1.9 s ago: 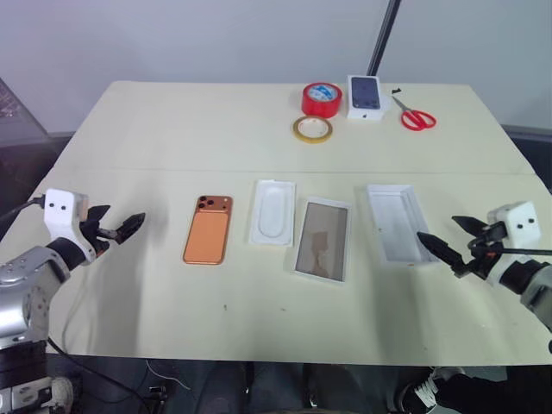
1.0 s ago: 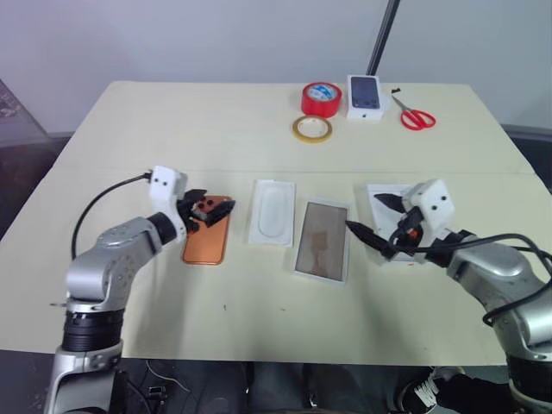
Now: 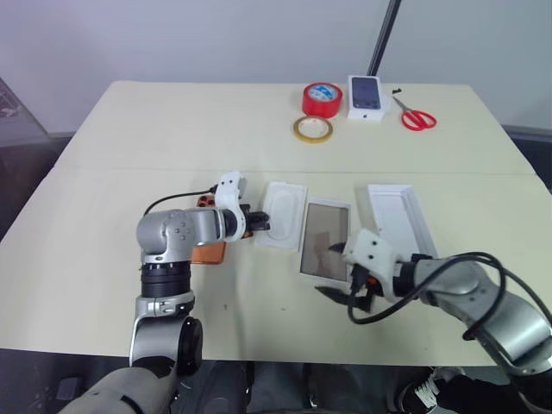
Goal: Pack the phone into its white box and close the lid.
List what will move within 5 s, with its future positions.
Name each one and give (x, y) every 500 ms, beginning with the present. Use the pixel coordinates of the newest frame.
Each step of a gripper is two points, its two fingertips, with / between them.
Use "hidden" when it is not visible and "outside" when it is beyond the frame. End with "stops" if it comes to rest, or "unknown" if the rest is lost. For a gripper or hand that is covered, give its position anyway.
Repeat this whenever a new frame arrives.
orange phone: (208, 229) (208, 229) (208, 229) (208, 229) (208, 229) (208, 229) (208, 229) (197, 232) (197, 232) (207, 232) (207, 231)
white insert tray: (281, 216) (265, 204) (242, 184) (258, 196) (274, 208) (287, 216) (279, 216) (269, 219) (274, 219) stops
white box base with brown interior: (326, 241) (322, 239) (285, 223) (284, 221) (283, 219) (286, 218) (279, 218) (269, 221) (275, 221) stops
left gripper: (270, 216)/(269, 226) (252, 207)/(253, 213) (229, 189)/(229, 197) (234, 190)/(228, 197) (240, 191)/(227, 197) (225, 211)/(205, 199) (228, 235)/(208, 216) (187, 216)/(158, 210) (196, 229)/(176, 230) (211, 233)/(192, 235) (213, 228)/(200, 233)
right gripper: (314, 287)/(329, 248) (310, 279)/(321, 270) (274, 263)/(281, 257) (284, 241)/(289, 239) (294, 219)/(297, 221) (288, 201)/(290, 204) (267, 199)/(269, 202) (262, 202)/(264, 204) (217, 233)/(219, 235) (213, 242)/(215, 244) (213, 245)/(214, 247)

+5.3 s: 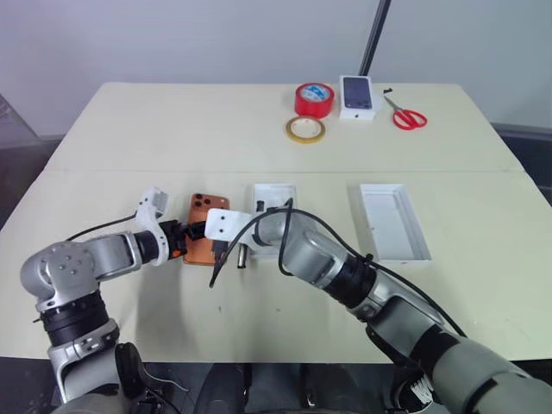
orange phone: (206, 229) (209, 225) (248, 213) (277, 209) (279, 218) (278, 220) (285, 220) (322, 233) (351, 247) (347, 249) (347, 249)
white box base with brown interior: (275, 221) (275, 221) (275, 221) (277, 221) (279, 221) (279, 221) (287, 222) (323, 235) (352, 248) (348, 250) (348, 250)
white box lid with orange phone picture: (395, 222) (395, 222) (395, 222) (397, 223) (400, 224) (400, 224) (400, 224) (405, 226) (410, 227) (409, 226) (403, 215)
left gripper: (213, 224)/(204, 231) (207, 220)/(205, 225) (244, 210)/(241, 214) (273, 204)/(270, 208) (272, 205)/(264, 211) (240, 211)/(234, 216) (249, 220)/(247, 223) (298, 234)/(296, 237) (318, 242)/(316, 244) (295, 235)/(294, 239) (284, 239)/(286, 245)
right gripper: (213, 246)/(215, 248) (219, 235)/(221, 238) (277, 220)/(278, 223) (320, 209)/(321, 212) (321, 210)/(322, 212) (315, 214)/(316, 217) (309, 219)/(311, 222) (338, 235)/(340, 237) (375, 244)/(381, 241) (385, 235)/(398, 223) (372, 218)/(382, 218)

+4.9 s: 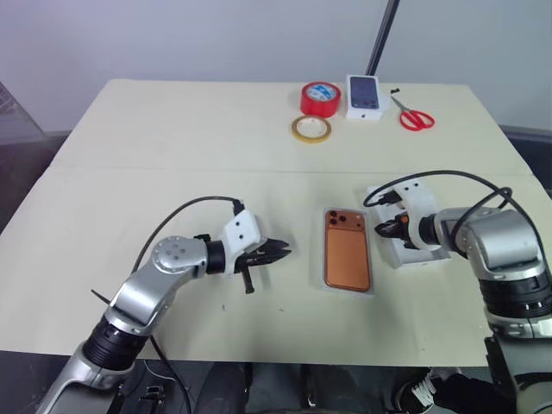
white box lid with orange phone picture: (408, 225) (386, 174) (297, 214) (315, 249) (340, 255) (342, 253) (350, 246) (356, 244) stops
left gripper: (290, 244)/(292, 251) (261, 217)/(264, 223) (271, 207)/(274, 211) (313, 217)/(313, 221) (321, 232)/(321, 236) (303, 255)/(303, 259) (317, 240)/(317, 243) (324, 237)/(324, 240) (328, 238)/(328, 241) (326, 229)/(326, 232) (324, 217)/(324, 220)
right gripper: (374, 229)/(386, 227) (363, 178)/(367, 180) (293, 196)/(298, 196) (336, 203)/(342, 204) (374, 216)/(380, 217) (371, 234)/(374, 235) (373, 236)/(375, 239) (377, 237)/(379, 240) (380, 242)/(382, 245) (387, 240)/(388, 243) (396, 237)/(398, 240)

